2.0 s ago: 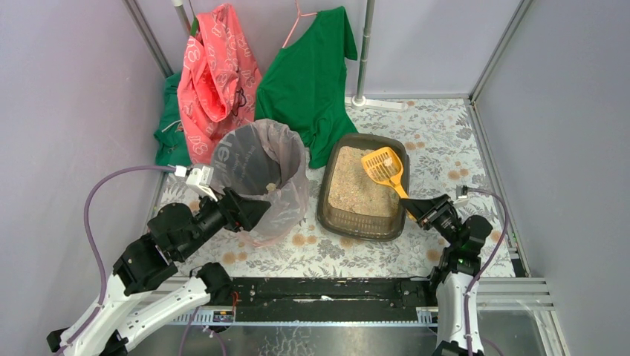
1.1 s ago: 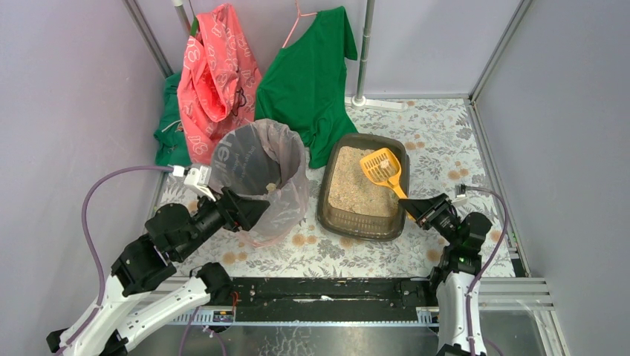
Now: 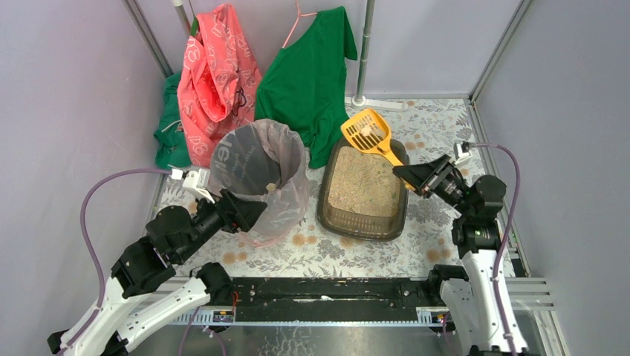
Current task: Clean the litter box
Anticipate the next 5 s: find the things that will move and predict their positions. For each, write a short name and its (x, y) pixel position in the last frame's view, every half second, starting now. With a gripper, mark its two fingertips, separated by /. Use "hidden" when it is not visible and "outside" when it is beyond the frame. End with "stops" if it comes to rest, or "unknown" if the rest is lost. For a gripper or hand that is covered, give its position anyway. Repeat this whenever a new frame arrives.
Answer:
yellow slotted litter scoop: (371, 138) (302, 139) (276, 144) (270, 165) (271, 158) (256, 158) (248, 158) (251, 157) (310, 127) (377, 138) (391, 165)
beige litter clump: (366, 130) (292, 138) (264, 149) (257, 170) (262, 189) hidden hidden (265, 193) stops
robot's left gripper: (248, 200)/(265, 202) (237, 205)/(254, 206) (229, 208)/(246, 210) (227, 208)/(245, 210) (227, 209)/(244, 209) (223, 211)/(240, 209) (223, 212)/(240, 209) (222, 219)/(237, 216) (229, 217)/(244, 215) (257, 208)/(274, 208) (244, 209)/(261, 211)
robot's right gripper: (394, 168)/(394, 169) (331, 162)/(333, 163) (302, 163)/(305, 163) (288, 181)/(293, 178) (291, 178)/(296, 174) (280, 183)/(285, 178) (268, 180)/(273, 175) (272, 177)/(277, 173) (349, 145)/(353, 144) (381, 169)/(387, 170) (391, 189)/(397, 188)

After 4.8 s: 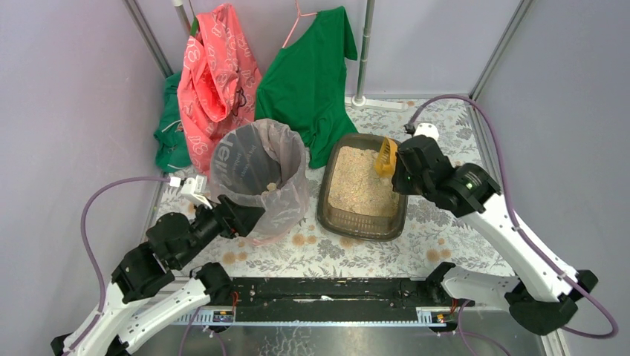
yellow slotted litter scoop: (390, 161) (392, 171) (387, 176) (376, 173) (370, 170) (368, 177) (366, 178) (364, 174) (365, 170) (369, 167) (374, 166)
beige litter clump: hidden hidden hidden hidden hidden (352, 186) (352, 183) (350, 178) (351, 172) (356, 165) (362, 162)
robot's left gripper: (246, 206)/(263, 208) (243, 211)/(260, 213) (239, 211)/(257, 213) (236, 214)/(254, 216) (239, 216)/(257, 218) (245, 216)/(263, 218) (247, 217)/(264, 218) (248, 216)/(265, 218) stops
robot's right gripper: (393, 179)/(399, 180) (393, 185)/(399, 184) (392, 191)/(397, 190) (377, 193)/(383, 192) (374, 183)/(380, 183) (376, 194)/(381, 196) (375, 190)/(379, 193) (372, 191)/(375, 194) (366, 186)/(370, 189) (359, 187)/(362, 189) (375, 184)/(379, 186)

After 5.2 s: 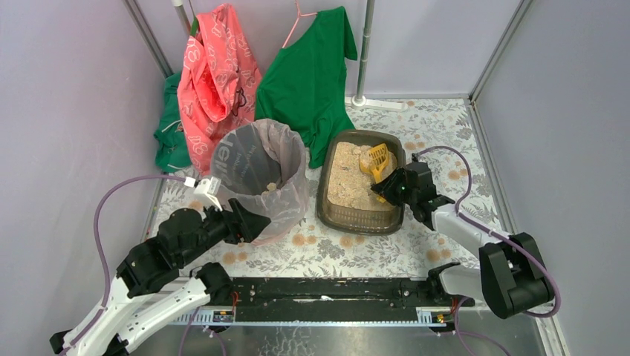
yellow slotted litter scoop: (377, 167) (377, 171) (368, 167) (363, 163) (357, 164) (361, 169) (371, 169) (380, 173) (381, 184) stops
beige litter clump: (365, 163) (363, 169) (355, 165) (351, 160) (352, 158) (358, 163) (368, 162) (378, 166) (377, 178) (375, 182) (371, 181)
robot's right gripper: (373, 188)/(376, 190) (374, 190)/(377, 193) (365, 184)/(369, 187) (355, 184)/(358, 187) (349, 192)/(351, 193) (354, 198)/(356, 200) (360, 196)/(362, 198) (369, 204)/(371, 205) (372, 219)/(374, 221) stops

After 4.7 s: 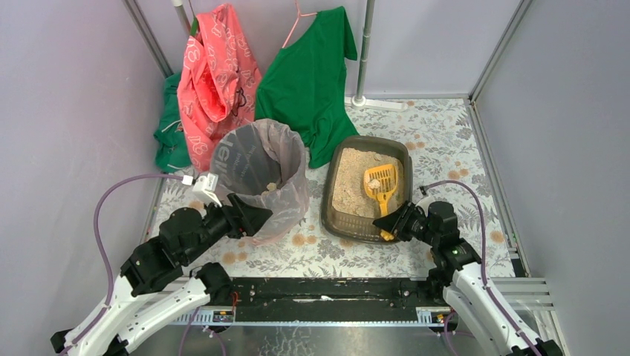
yellow slotted litter scoop: (381, 190) (378, 188) (377, 178) (379, 181) (380, 181) (381, 172) (373, 150) (323, 133) (276, 140) (270, 151) (273, 147)
beige litter clump: (374, 184) (369, 179) (366, 169) (368, 173) (368, 173) (369, 164) (359, 142) (308, 130) (265, 142) hidden hidden
robot's left gripper: (255, 210)/(271, 210) (256, 210)/(272, 210) (255, 210)/(271, 210) (256, 210)/(272, 210) (257, 210)/(273, 209) (254, 210)/(269, 210) (254, 210)/(269, 210) (251, 211)/(267, 211) (243, 215)/(258, 215) (237, 216)/(252, 216) (233, 218)/(248, 217)
robot's right gripper: (374, 222)/(376, 224) (370, 220)/(371, 222) (370, 212)/(370, 214) (372, 215)/(372, 217) (372, 212)/(373, 214) (372, 209)/(373, 211) (372, 185)/(373, 186) (326, 175)/(328, 176) (280, 185)/(284, 185) (282, 192)/(287, 189) (304, 188)/(309, 184)

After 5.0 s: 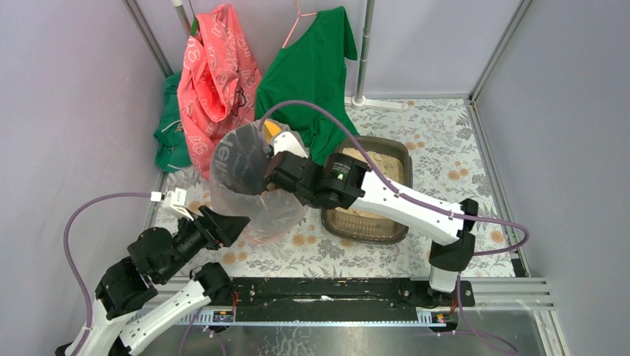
yellow slotted litter scoop: (273, 146) (268, 156) (360, 111) (365, 191) (363, 190) (355, 195) (356, 203) (346, 206) (327, 196) (298, 180) (288, 172)
robot's left gripper: (233, 218)/(248, 217) (232, 218)/(247, 217) (235, 219)/(250, 217) (261, 215)/(277, 215) (262, 175)/(286, 178) (266, 165)/(293, 172) (323, 179)/(342, 190) (341, 192)/(341, 192) (316, 179)/(316, 179) (281, 175)/(281, 175) (275, 169)/(275, 169)
robot's right gripper: (304, 187)/(309, 184) (303, 190)/(307, 186) (362, 162)/(367, 161) (372, 229)/(377, 228) (375, 235)/(379, 234) (373, 243)/(376, 241) (375, 254)/(376, 252) (372, 257)/(373, 255) (388, 238)/(395, 225) (381, 212)/(387, 200) (335, 175)/(343, 165)

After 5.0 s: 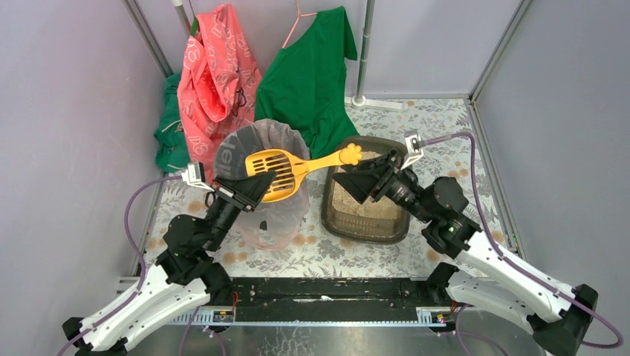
yellow slotted litter scoop: (287, 171) (281, 171) (287, 172) (309, 166) (372, 149) (395, 175) (390, 181) (390, 180) (384, 194) stops
robot's left gripper: (274, 169)/(274, 169) (268, 169)/(268, 169) (274, 170)/(274, 170) (273, 174)/(275, 170) (243, 189)/(253, 185) (249, 192)/(264, 189) (247, 194)/(262, 191) (244, 196)/(259, 193) stops
robot's right gripper: (334, 173)/(342, 163) (325, 149)/(332, 136) (323, 146)/(326, 141) (336, 148)/(338, 145) (402, 131)/(407, 130) (400, 155)/(406, 155) (388, 157)/(393, 156) (389, 161)/(395, 160) (388, 167)/(392, 167) (391, 171)/(395, 172) (394, 176)/(398, 177)

